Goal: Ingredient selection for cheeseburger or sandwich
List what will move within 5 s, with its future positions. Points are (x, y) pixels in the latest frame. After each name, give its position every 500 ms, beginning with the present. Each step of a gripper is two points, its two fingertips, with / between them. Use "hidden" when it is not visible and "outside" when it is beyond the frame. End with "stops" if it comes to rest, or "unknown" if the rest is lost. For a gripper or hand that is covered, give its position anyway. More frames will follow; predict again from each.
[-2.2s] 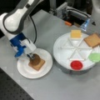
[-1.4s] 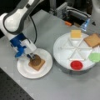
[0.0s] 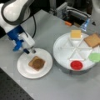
gripper: (29, 54)/(35, 54) (33, 47)/(39, 48) (42, 41)/(50, 44) (55, 35)/(65, 39) (62, 36)/(74, 41) (67, 39)/(79, 44) (68, 40)/(81, 45) (71, 42)/(83, 47) (70, 43)/(82, 49) (69, 45)/(82, 50) (69, 46)/(82, 51)

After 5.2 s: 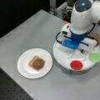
yellow cheese slice: hidden hidden hidden (63, 38) (60, 40) (59, 41) (60, 40) (61, 39) stops
bread slice: (93, 40) (90, 37) (87, 36) hidden hidden hidden hidden hidden hidden (79, 34) (79, 34)
green lettuce leaf: (95, 57) (97, 54) (97, 50) (96, 45) (94, 42) (93, 41) (94, 42) (95, 43) stops
red tomato slice: (77, 65) (82, 65) (86, 64) (92, 61) (95, 58) (95, 57) (95, 58) (94, 59) stops
gripper: (69, 47)/(82, 52) (68, 48)/(82, 51) (68, 50)/(82, 50) (69, 52)/(81, 48) (70, 54)/(80, 48) (70, 54)/(80, 47) (70, 54)/(80, 47) (69, 51)/(81, 45) (68, 48)/(80, 42) (62, 38)/(78, 37) (62, 32)/(76, 35)

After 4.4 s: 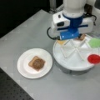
gripper: (63, 40)/(78, 38) (62, 33)/(77, 35) (58, 30)/(71, 33) (53, 28)/(64, 31) (54, 30)/(63, 32) (54, 32)/(62, 32) (56, 37)/(63, 35) (58, 38)/(64, 36) (58, 38)/(64, 37) (59, 39)/(64, 37) (59, 37)/(61, 37)

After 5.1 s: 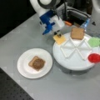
yellow cheese slice: (60, 39) (58, 39) (53, 38) (43, 39) (37, 44) (35, 51) (35, 59) (35, 62) (36, 62) (37, 64) (40, 67)
gripper: (59, 37)/(60, 37) (59, 37)/(59, 37) (54, 36)/(55, 36) (43, 37)/(43, 37) (37, 41)/(37, 41) (36, 49)/(37, 49) (35, 56)/(35, 56) (36, 60)/(37, 60) (36, 59)/(37, 59) (36, 58)/(36, 58) (34, 59)/(38, 58)

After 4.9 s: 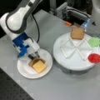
gripper: (34, 59)/(38, 58) (33, 59)/(39, 57) (32, 50)/(38, 48) (35, 41)/(42, 40) (45, 35)/(55, 36) (60, 35)/(71, 38) (66, 39)/(78, 43) (68, 42)/(81, 46) (71, 43)/(84, 48) (71, 44)/(83, 48) (70, 45)/(83, 49)

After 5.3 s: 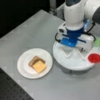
red tomato slice: (95, 58) (95, 58) (95, 58) (96, 56) (96, 52) (94, 46) (93, 41) (92, 40) stops
gripper: (70, 46)/(82, 50) (69, 47)/(81, 51) (69, 47)/(81, 51) (69, 47)/(82, 51) (68, 49)/(82, 50) (69, 51)/(82, 48) (70, 53)/(81, 47) (71, 54)/(80, 46) (71, 53)/(80, 46) (73, 46)/(85, 39) (72, 41)/(85, 34)

